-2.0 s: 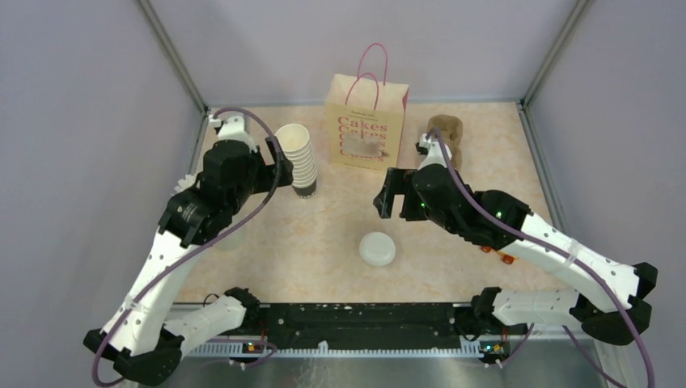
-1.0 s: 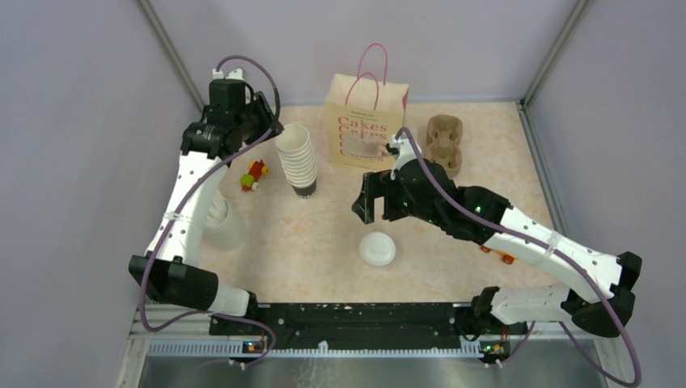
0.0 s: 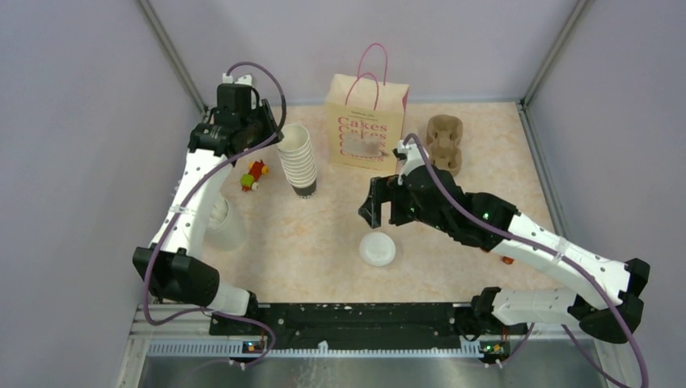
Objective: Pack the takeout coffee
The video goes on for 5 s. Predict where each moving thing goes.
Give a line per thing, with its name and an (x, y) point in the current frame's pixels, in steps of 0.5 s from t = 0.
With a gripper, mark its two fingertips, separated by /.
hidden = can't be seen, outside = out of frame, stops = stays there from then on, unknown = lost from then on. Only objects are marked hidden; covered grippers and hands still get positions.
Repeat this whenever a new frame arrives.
white paper cup: (294, 146) (297, 145) (297, 135) (295, 119) (294, 123) (285, 169) (282, 216) (303, 238) (330, 246) (362, 245) (375, 243)
white plastic lid: (377, 248) (377, 248) (377, 248) (377, 248) (377, 248) (377, 248) (378, 247) (389, 245) (418, 240) (439, 237) (441, 236)
stack of white lids: (377, 250) (377, 250) (377, 250) (377, 250) (377, 250) (377, 250) (378, 249) (389, 246) (418, 241) (439, 238) (441, 237)
robot's left gripper: (272, 138)/(281, 135) (278, 137)/(278, 137) (279, 124)/(279, 124) (273, 108)/(273, 108) (272, 109)/(272, 109) (260, 166)/(260, 166) (262, 210)/(262, 210) (283, 226)/(283, 226) (315, 235)/(315, 235) (353, 235)/(353, 235) (360, 230)/(365, 230)
robot's right gripper: (360, 210)/(390, 202) (364, 208)/(394, 200) (363, 206)/(393, 198) (362, 206)/(392, 199) (361, 222)/(385, 217) (338, 239)/(356, 236) (331, 253)/(344, 250) (354, 257)/(368, 254) (393, 238)/(407, 238) (408, 237)/(422, 237) (412, 230)/(427, 230)

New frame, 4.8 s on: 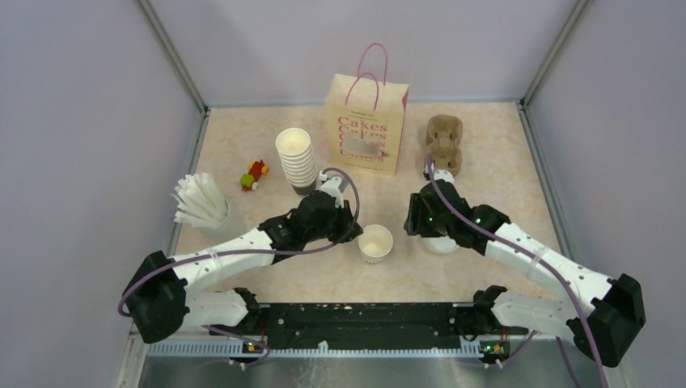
white plastic lid: (441, 236) (443, 236) (441, 236) (441, 236) (441, 235) (441, 235) (441, 235) (444, 225) (447, 222) (420, 219) (396, 212)
robot's left gripper: (361, 230)/(362, 230) (348, 226)/(369, 229) (335, 210)/(363, 216) (325, 214)/(354, 220) (324, 214)/(352, 221) (324, 214)/(353, 221) (324, 214)/(353, 221) (324, 214)/(352, 220) (324, 213)/(352, 220) (333, 199)/(358, 215) (365, 194)/(371, 225)
robot's right gripper: (406, 225)/(421, 226) (429, 228)/(439, 230) (456, 229)/(466, 233) (456, 240)/(463, 244) (461, 238)/(463, 239) (459, 235)/(463, 237) (461, 238)/(462, 239) (462, 238)/(462, 238) (465, 227)/(465, 227) (439, 222)/(439, 222) (412, 215)/(412, 216)

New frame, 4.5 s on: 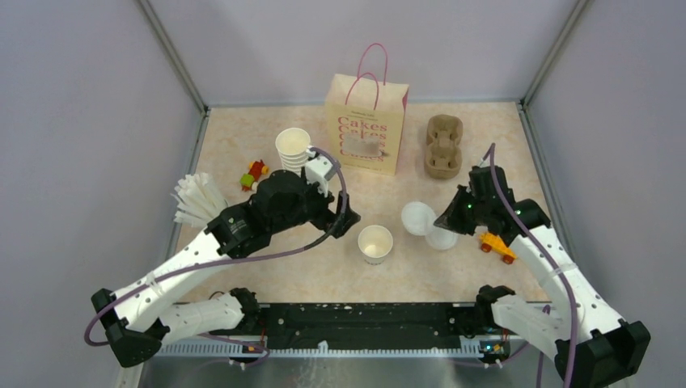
white plastic lid: (418, 219) (395, 211) (389, 215) (382, 216) (380, 219) (384, 214) (364, 192) (368, 189) (372, 187) (376, 182) (360, 200)
robot's left gripper: (335, 199)/(359, 216) (366, 194)/(372, 226) (394, 211)/(388, 240) (390, 229)/(383, 251) (389, 224)/(386, 238) (386, 225)/(387, 230) (380, 193)/(384, 195) (375, 171)/(376, 169) (378, 173)/(380, 170) (378, 174)/(379, 171) (372, 182)/(372, 182)
robot's right gripper: (436, 222)/(437, 222) (411, 215)/(411, 215) (404, 218)/(404, 219) (399, 220)/(399, 220) (398, 222)/(398, 222) (396, 213)/(401, 217) (424, 182)/(441, 178) (399, 192)/(420, 169) (367, 191)/(391, 167) (364, 193)/(389, 174) (377, 213)/(398, 188)

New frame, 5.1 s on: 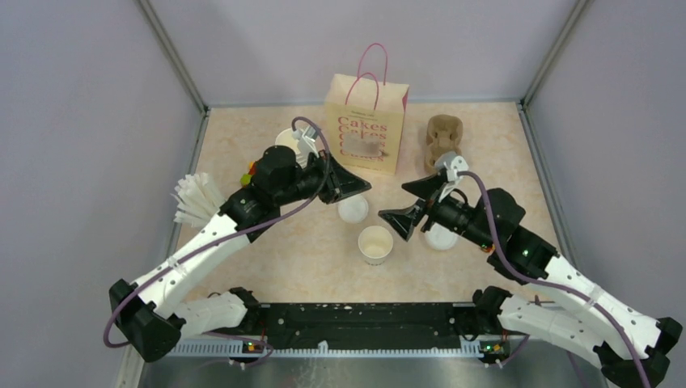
white plastic lid: (353, 208) (354, 208) (354, 209) (356, 209) (357, 209) hidden hidden (375, 237) stops
robot's left gripper: (369, 185)/(370, 184) (330, 193)/(356, 197) (338, 205)/(364, 215) (345, 202)/(369, 214) (347, 203)/(369, 216) (359, 191)/(381, 205) (370, 211)/(392, 230) (364, 222)/(385, 242) (363, 229)/(383, 250) (365, 234)/(385, 256) (366, 233)/(386, 255)
robot's right gripper: (380, 210)/(401, 185) (395, 203)/(418, 182) (417, 205)/(443, 183) (418, 207)/(444, 185) (418, 207)/(444, 185) (423, 206)/(449, 189) (443, 198)/(471, 186) (433, 193)/(461, 182) stops

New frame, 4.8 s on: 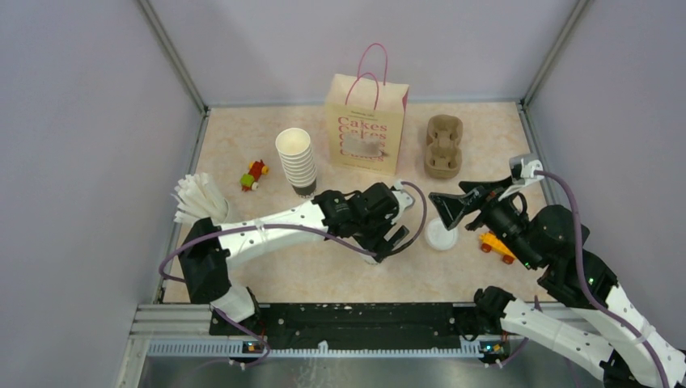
robot's left gripper: (366, 233)/(386, 255) (366, 229)/(388, 252) (365, 230)/(387, 254) (370, 215)/(394, 239) (333, 205)/(358, 213) (337, 231)/(359, 233) (349, 236)/(369, 239) (352, 237)/(370, 241) (354, 238)/(374, 244) (354, 237)/(373, 243) (352, 231)/(373, 238)
robot's right gripper: (430, 192)/(458, 181) (430, 192)/(457, 182) (430, 192)/(457, 182) (427, 197)/(452, 189) (399, 222)/(416, 220) (389, 238)/(399, 238) (393, 241)/(400, 241) (390, 240)/(396, 240) (389, 239)/(394, 239) (388, 239)/(393, 239) (387, 237)/(399, 236)

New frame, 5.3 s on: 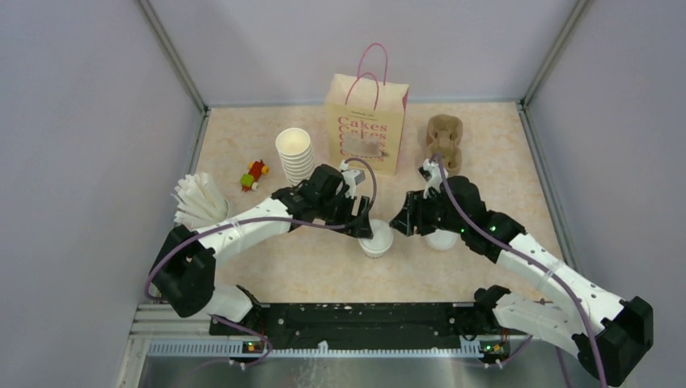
robot's left gripper: (352, 230)/(372, 236) (356, 230)/(373, 235) (356, 230)/(374, 236) (356, 223)/(372, 228) (357, 222)/(373, 226) (363, 222)/(375, 225) (364, 225)/(379, 226) (365, 226)/(380, 227) (366, 225)/(382, 227) (364, 220)/(383, 224) (366, 216)/(386, 220)
robot's right gripper: (391, 222)/(403, 219) (385, 225)/(396, 221) (383, 225)/(394, 220) (383, 227)/(392, 224) (385, 222)/(389, 221) (389, 226)/(392, 226) (391, 228)/(397, 229) (394, 227)/(400, 228) (395, 228)/(404, 228) (395, 225)/(406, 222) (393, 223)/(401, 219)

